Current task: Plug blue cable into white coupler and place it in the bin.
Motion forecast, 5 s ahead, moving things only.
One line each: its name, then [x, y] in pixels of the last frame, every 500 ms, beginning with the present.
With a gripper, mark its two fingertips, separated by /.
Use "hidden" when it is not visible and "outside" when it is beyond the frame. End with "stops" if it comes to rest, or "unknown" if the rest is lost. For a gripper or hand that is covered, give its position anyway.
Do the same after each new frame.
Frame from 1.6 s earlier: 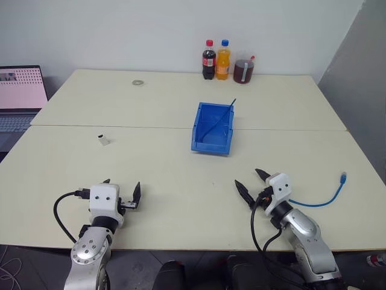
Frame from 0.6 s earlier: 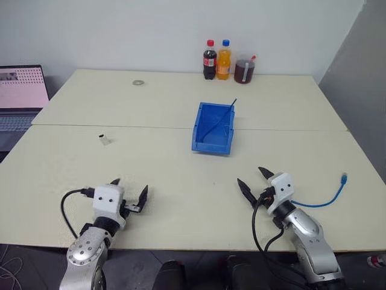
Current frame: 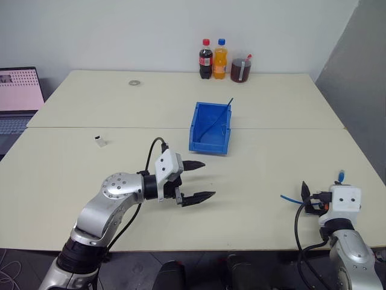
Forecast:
blue ethernet cable: [322, 199] [322, 199] [323, 201] [307, 205] [229, 197] [221, 198] [220, 198] [220, 198] [226, 195] [247, 169] [258, 150]
left gripper: [206, 164]/[216, 192] [213, 168]/[217, 198] [214, 172]/[214, 203] [187, 176]/[191, 204] [151, 184]/[160, 209] [152, 181]/[161, 205] [163, 182]/[171, 202] [176, 187]/[180, 201] [181, 194]/[183, 198] [198, 176]/[199, 180] [203, 164]/[205, 168]
right gripper: [303, 181]/[335, 181] [318, 184]/[345, 183] [326, 185]/[345, 184] [292, 182]/[294, 179] [198, 187]/[200, 184] [197, 201]/[196, 184] [205, 205]/[204, 177] [211, 203]/[213, 173] [214, 201]/[221, 173] [214, 209]/[223, 182] [205, 178]/[217, 164]

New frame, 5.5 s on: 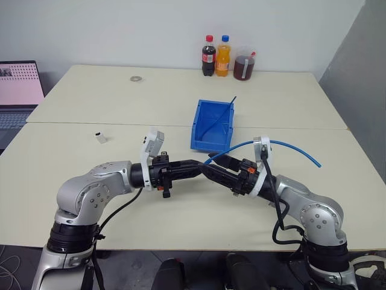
white coupler: [101, 138] [101, 138] [101, 138] [102, 137] [103, 137] [103, 137] hidden hidden hidden [127, 142] [160, 162]
left gripper: [203, 163]/[205, 168] [205, 163]/[207, 167] [205, 163]/[208, 171] [192, 171]/[200, 188] [138, 162]/[160, 172] [94, 146]/[123, 147] [89, 139]/[115, 138] [96, 136]/[113, 134] [107, 137]/[117, 136] [121, 140]/[130, 140] [159, 157]/[165, 163]
right gripper: [198, 166]/[208, 155] [202, 164]/[206, 158] [202, 163]/[205, 160] [203, 163]/[206, 159] [205, 163]/[207, 159] [205, 163]/[207, 159] [204, 163]/[206, 159] [203, 162]/[205, 159] [206, 163]/[208, 160] [210, 166]/[212, 162] [210, 171]/[212, 167]

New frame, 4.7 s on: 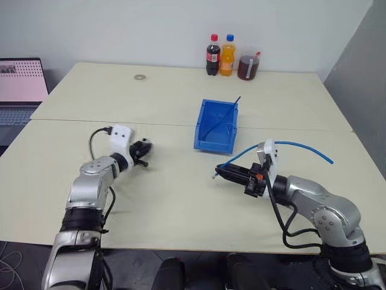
blue ethernet cable: [271, 147] [260, 148] [244, 149] [233, 157] [224, 163] [217, 162] [212, 161] [209, 161] [204, 162] [201, 164] [200, 165]
white coupler: [147, 146] [169, 172] [188, 192] [188, 193] [187, 193] [186, 194] [185, 195] [182, 196] [180, 198] [178, 199] [177, 200]
left gripper: [144, 142]/[152, 144] [169, 167]/[173, 175] [190, 187]/[191, 199] [190, 187]/[191, 199] [190, 188]/[191, 199] [189, 189]/[190, 200] [188, 190]/[189, 201] [186, 191]/[188, 202] [184, 192]/[185, 204] [182, 193]/[184, 205] [182, 195]/[184, 207]
right gripper: [215, 169]/[217, 166] [206, 173]/[209, 168] [194, 174]/[196, 169] [189, 182]/[190, 177] [185, 189]/[187, 184] [184, 192]/[185, 186] [182, 193]/[183, 188] [179, 193]/[180, 188] [177, 195]/[178, 190] [174, 196]/[176, 191] [174, 197]/[175, 192]

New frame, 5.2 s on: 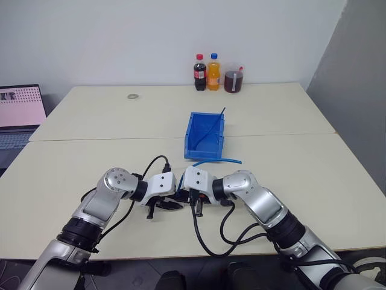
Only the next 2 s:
blue ethernet cable: [200, 166] [206, 166] [232, 143] [250, 83] [236, 103]
white coupler: [177, 201] [180, 203] [189, 180] [207, 118] [205, 135]
left gripper: [182, 195]/[184, 207] [180, 193]/[183, 208] [163, 163]/[174, 187] [165, 139]/[178, 161] [171, 134]/[184, 157]
right gripper: [174, 198]/[176, 193] [176, 199]/[177, 194] [188, 173]/[189, 169] [209, 109]/[210, 106] [217, 118]/[232, 106]

